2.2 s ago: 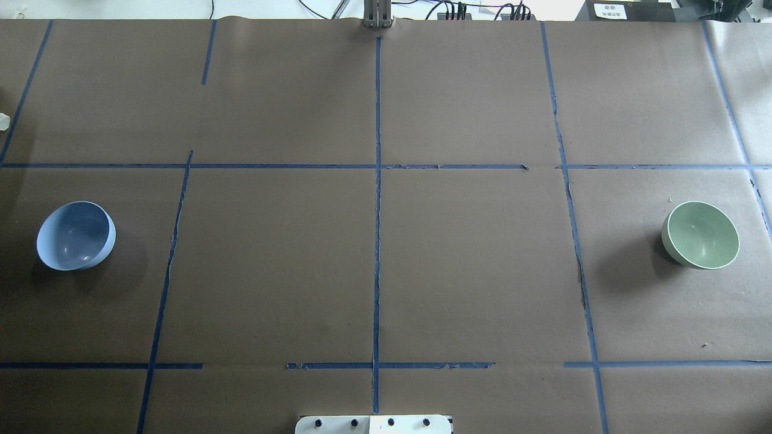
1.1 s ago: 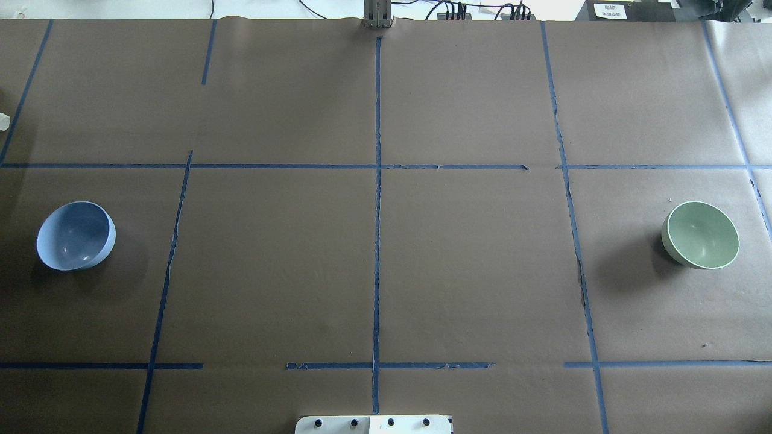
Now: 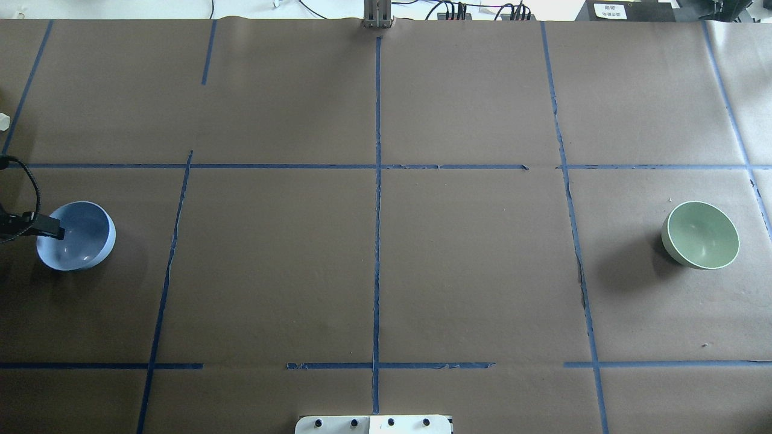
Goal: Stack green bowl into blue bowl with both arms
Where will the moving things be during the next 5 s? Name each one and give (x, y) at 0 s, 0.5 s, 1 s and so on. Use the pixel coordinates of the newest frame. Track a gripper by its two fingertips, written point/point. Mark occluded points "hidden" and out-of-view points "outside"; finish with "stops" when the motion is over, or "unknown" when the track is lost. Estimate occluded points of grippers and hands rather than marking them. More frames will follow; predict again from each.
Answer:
blue bowl: (76, 236) (76, 236) (115, 216) (219, 176) (336, 194) (381, 216) (374, 223) stops
robot's left gripper: (18, 234)/(62, 234) (37, 241)/(67, 240) (75, 233)/(77, 232) (186, 181)/(189, 181) (324, 209)/(326, 208) (350, 229)/(352, 229) (342, 233)/(348, 232) (270, 200)/(311, 195) (67, 133)/(112, 141) outside outside
robot's right gripper: outside outside outside outside outside outside outside outside outside outside (733, 189)/outside

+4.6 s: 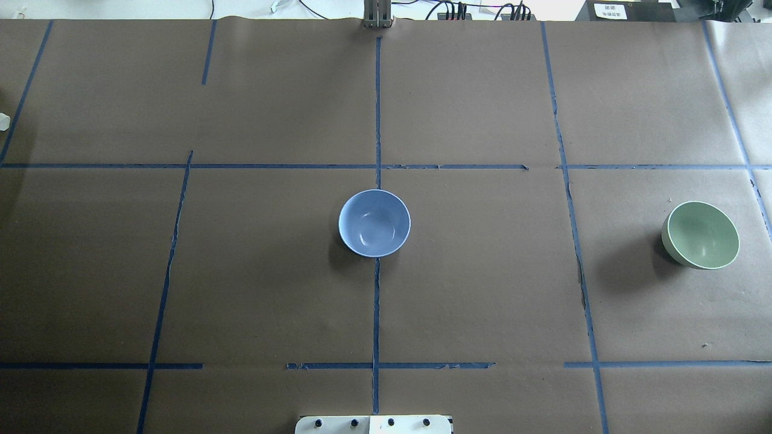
green bowl: (701, 235) (701, 235) (701, 235) (686, 225) (667, 213) (555, 203) (427, 194) (386, 209) (379, 218) stops
robot's right gripper: outside (728, 192)/(771, 191) (705, 219)/(744, 218) (714, 231)/(729, 231) (697, 217)/(699, 217) (589, 183)/(591, 183) (459, 201)/(461, 201) (417, 221)/(420, 222) (411, 230)/(413, 231) (405, 229)/(409, 231) (390, 203)/(424, 215)

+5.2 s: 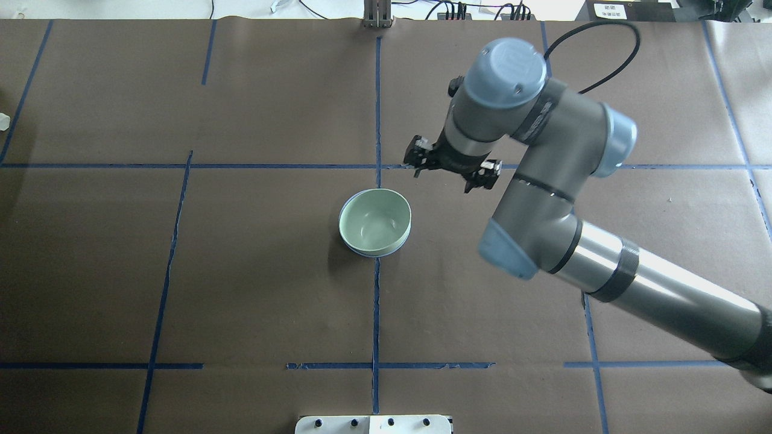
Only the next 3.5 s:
robot's right gripper: (416, 175)/(461, 189) (559, 125)/(605, 124) (725, 149)/(770, 139) outside outside outside outside outside

